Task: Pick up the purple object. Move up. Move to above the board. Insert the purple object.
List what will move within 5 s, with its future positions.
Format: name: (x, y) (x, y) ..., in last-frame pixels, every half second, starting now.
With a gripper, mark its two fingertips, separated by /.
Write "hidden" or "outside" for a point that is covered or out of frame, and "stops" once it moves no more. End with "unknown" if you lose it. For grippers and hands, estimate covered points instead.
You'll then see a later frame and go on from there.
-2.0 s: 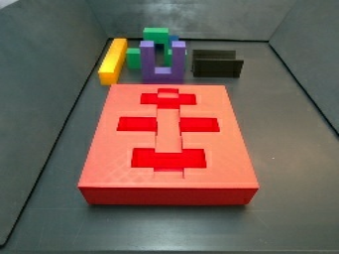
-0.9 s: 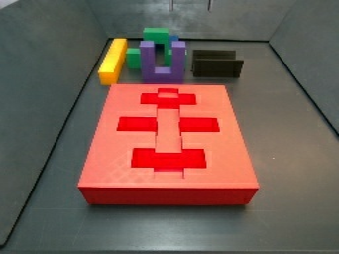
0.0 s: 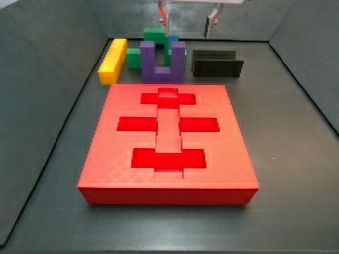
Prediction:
purple U-shaped block: (163, 63) (163, 63) (163, 63) (163, 62) (163, 62) (162, 60) (161, 55) (163, 36) hidden hidden hidden
gripper: (205, 35)/(168, 34) (199, 43)/(162, 41) (195, 55)/(160, 53) (186, 57)/(170, 56) (186, 57)/(170, 56) (186, 55)/(170, 54) (186, 52)/(170, 52) (189, 3)/(169, 2) outside outside outside

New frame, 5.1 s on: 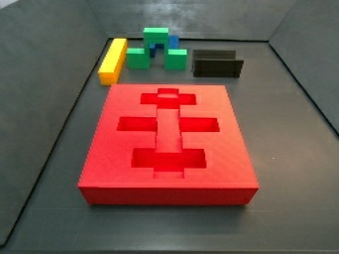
purple U-shaped block: hidden (164, 2) (182, 14) (192, 32) (181, 62) (172, 90) (167, 114) (163, 130) (166, 136) (174, 134) (173, 132)
gripper: outside outside outside outside (234, 48)/(194, 50) (225, 78)/(187, 79) (215, 105)/(181, 106) (207, 121)/(176, 121) (212, 129)/(180, 130) (220, 126)/(189, 126) (217, 125)/(185, 124)

